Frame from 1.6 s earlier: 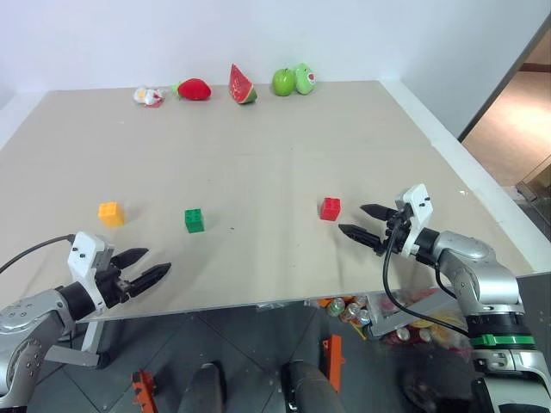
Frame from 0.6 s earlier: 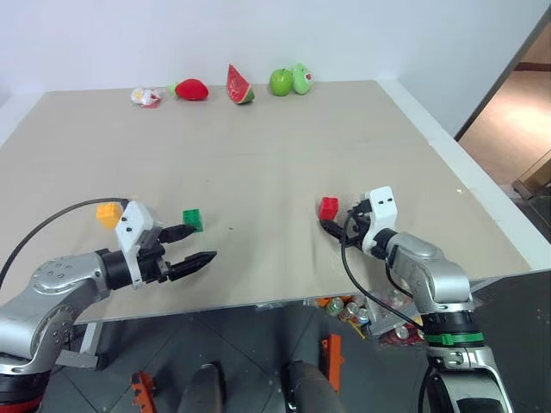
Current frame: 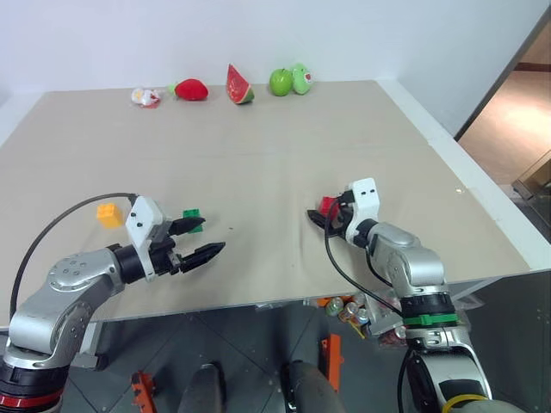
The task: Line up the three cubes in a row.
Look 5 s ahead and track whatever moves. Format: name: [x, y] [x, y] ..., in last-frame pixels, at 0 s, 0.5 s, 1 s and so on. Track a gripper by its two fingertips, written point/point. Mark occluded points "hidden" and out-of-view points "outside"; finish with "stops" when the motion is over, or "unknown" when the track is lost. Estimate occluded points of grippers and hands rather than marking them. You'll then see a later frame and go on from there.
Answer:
red cube: [329, 207] [320, 223] [311, 238] [309, 248] [302, 253] [294, 258] [294, 257] [295, 255] [295, 257] stops
left gripper: [206, 219]/[226, 243] [206, 225]/[225, 249] [206, 231]/[224, 256] [206, 234]/[224, 259] [205, 237]/[222, 262] [203, 239]/[221, 265] [201, 241]/[219, 267] [200, 243]/[218, 269] [199, 244]/[217, 270] [193, 242]/[212, 266] [176, 234]/[198, 252]
right gripper: [330, 203]/[307, 211] [316, 218]/[303, 231] [302, 233]/[298, 251] [296, 244]/[299, 264] [288, 249]/[293, 270] [280, 253]/[288, 275] [278, 253]/[287, 275] [281, 251]/[289, 272] [279, 251]/[289, 275] [296, 237]/[310, 271] [312, 202]/[319, 242]

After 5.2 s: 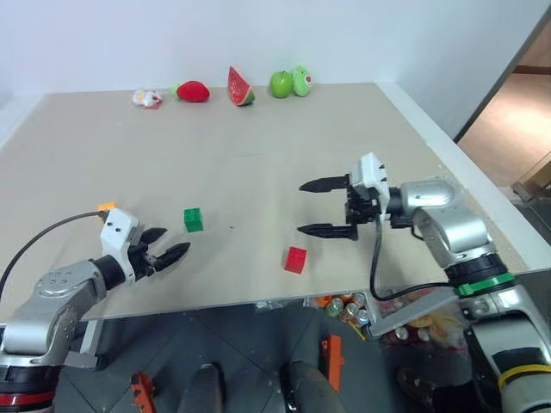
green cube: [194, 220] [195, 219] [195, 219] [197, 221] [201, 225] [230, 254] [243, 256] [248, 258] stops
left gripper: [167, 229]/[190, 244] [178, 213]/[198, 229] [182, 214]/[199, 230] [192, 217]/[204, 230] [201, 222]/[210, 233] [228, 250]/[236, 266] [242, 251]/[249, 268] [247, 252]/[253, 272] [215, 252]/[222, 281] [151, 240]/[174, 264] [102, 232]/[138, 241]
right gripper: [299, 188]/[297, 229] [286, 195]/[274, 229] [288, 193]/[276, 226] [290, 193]/[277, 227] [291, 194]/[278, 228] [331, 213]/[325, 248] [336, 211]/[327, 245] [337, 208]/[327, 241] [335, 201]/[325, 235] [300, 181]/[289, 217] [267, 177]/[258, 217]

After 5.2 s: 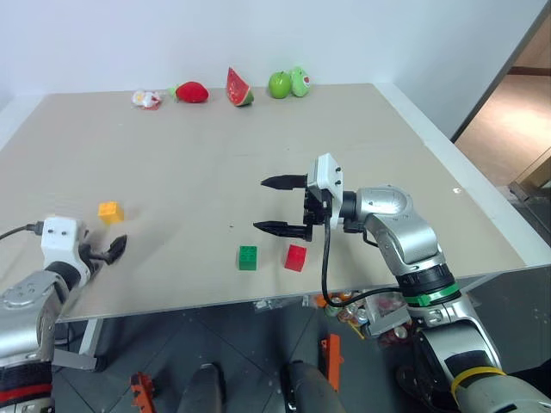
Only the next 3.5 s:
yellow cube: [110, 214] [112, 214] [114, 216] [176, 227] [190, 252] [195, 257] [201, 263] [205, 267]
left gripper: [89, 231]/[127, 235] [101, 210]/[141, 215] [103, 212]/[129, 215] [172, 225]/[193, 235] [189, 249]/[203, 264] [199, 251]/[209, 272] [209, 252]/[214, 279] [213, 249]/[216, 281]
right gripper: [261, 182]/[253, 224] [263, 186]/[254, 226] [264, 186]/[256, 226] [307, 184]/[297, 221] [320, 188]/[310, 223] [319, 199]/[312, 236] [318, 211]/[314, 249] [319, 220]/[317, 259]

